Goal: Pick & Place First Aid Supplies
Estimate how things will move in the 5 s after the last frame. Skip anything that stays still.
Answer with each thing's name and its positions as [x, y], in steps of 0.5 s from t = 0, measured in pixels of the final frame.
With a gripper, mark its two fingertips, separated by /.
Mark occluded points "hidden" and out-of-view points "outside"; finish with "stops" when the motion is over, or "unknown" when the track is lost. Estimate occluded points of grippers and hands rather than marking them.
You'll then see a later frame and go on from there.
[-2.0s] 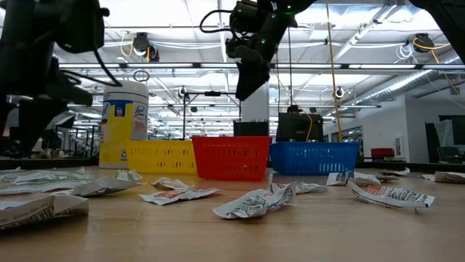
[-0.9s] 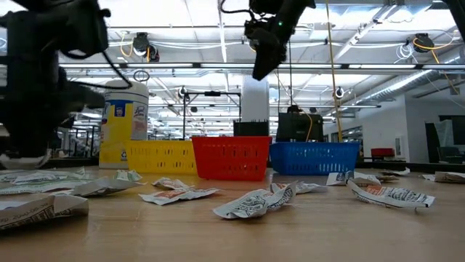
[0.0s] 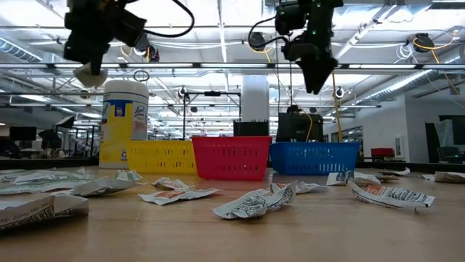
white first aid packet: [90, 76] [156, 93] [211, 104] [230, 126] hidden hidden hidden hidden hidden hidden hidden
white first aid packet: [396, 172] [396, 172] [396, 172] [396, 172] [396, 172] [396, 172] [396, 172] [396, 172] [397, 170] [399, 161] [395, 146]
robot's left gripper: [102, 78]/[102, 78] [159, 97]/[159, 97] [220, 106]/[220, 106] [241, 130]/[241, 130] [243, 135]/[249, 133] [223, 89]/[233, 80] [155, 55]/[162, 41] [78, 20]/outside [72, 10]/outside stops
robot's right gripper: [309, 91]/[315, 91] [327, 90]/[334, 91] [326, 89]/[333, 91] [326, 89]/[333, 91] [330, 90]/[338, 91] [348, 101]/[357, 101] [364, 98]/[374, 99] [380, 122]/[391, 122] [382, 160]/[395, 160] [396, 170]/[403, 169] [404, 141]/[404, 141]

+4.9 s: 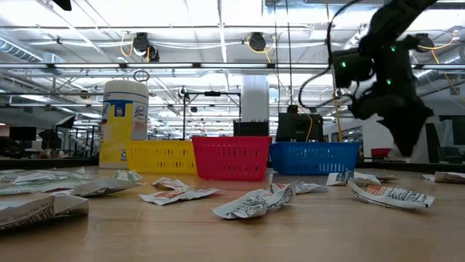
white first aid packet: [402, 154] [365, 114] [300, 116] [261, 121] hidden hidden hidden hidden hidden hidden hidden
robot's left gripper: [73, 10]/outside [74, 9]/outside [78, 7]/outside [77, 7]/outside [80, 8]/outside [80, 8]/outside [83, 1]/outside outside outside outside outside
robot's right gripper: [409, 151]/[410, 151] [367, 114]/[367, 114] [306, 117]/[306, 117] [259, 113]/[259, 113] [245, 142]/[245, 142] [239, 140]/[249, 142] [262, 114]/[279, 114] [290, 106]/[306, 104] [381, 105]/[401, 105] [423, 122]/[447, 123] [435, 170]/[461, 169]

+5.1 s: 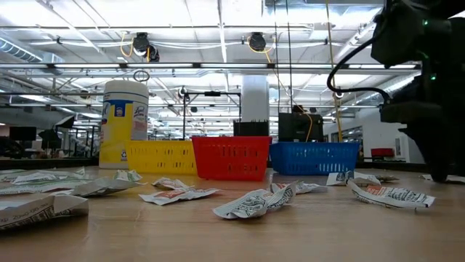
white first aid packet: [453, 178] [459, 178] [452, 146] [403, 106] [331, 99] [258, 102] hidden hidden hidden hidden hidden
robot's left gripper: outside outside outside outside [103, 8]/outside [97, 43]/[70, 6] stops
robot's right gripper: [439, 176]/[464, 175] [460, 175]/[462, 175] [451, 143]/[451, 143] [398, 104]/[398, 104] [325, 98]/[325, 98] [257, 103]/[257, 103] [248, 115]/[248, 115] [241, 147]/[241, 147] [238, 148]/[247, 149] [245, 110]/[258, 112] [266, 79]/[281, 84]

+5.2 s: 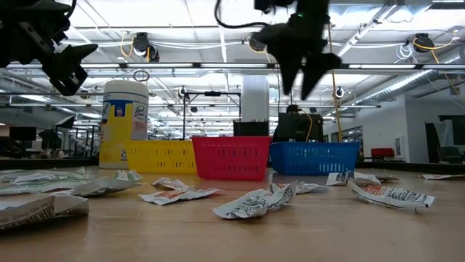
white first aid packet: [380, 178] [380, 178] [380, 178] [374, 175] [381, 169] [378, 132] [362, 103] [298, 111] [263, 118] hidden hidden
robot's right gripper: [286, 92]/[302, 97] [362, 123]/[378, 125] [363, 156]/[378, 156] [368, 178]/[380, 177] [380, 168]/[381, 168] [389, 128]/[389, 128] [364, 101]/[364, 101] [304, 109]/[304, 109] [269, 118]/[269, 118] [255, 147]/[256, 147] [250, 146]/[253, 147]

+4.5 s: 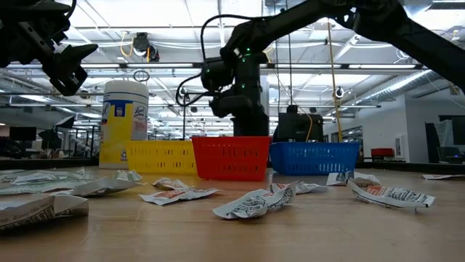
robot's right gripper: [255, 147]/[256, 147] [250, 146]/[253, 147] [249, 146]/[254, 146] [244, 144]/[257, 143] [256, 143]/[263, 139] [254, 143]/[260, 140] [268, 150]/[272, 145] [256, 140]/[264, 138] [260, 133]/[271, 132] [266, 114]/[279, 114] [325, 104]/[339, 106]

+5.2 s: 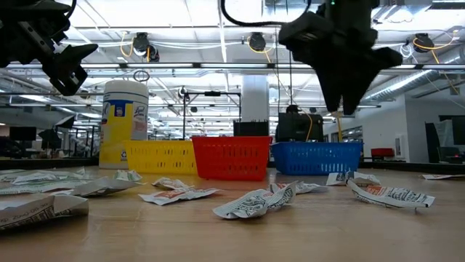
white first aid packet: [352, 178] [352, 178] [353, 179] [351, 176] [360, 152] [342, 112] [307, 104] [277, 119] hidden hidden hidden
robot's right gripper: [334, 110]/[348, 112] [361, 159]/[375, 158] [358, 176]/[364, 176] [355, 181]/[355, 181] [367, 153]/[367, 153] [351, 102]/[351, 102] [312, 103]/[312, 103] [286, 118]/[286, 118] [264, 136]/[264, 136] [253, 145]/[258, 145] [251, 129]/[263, 131]

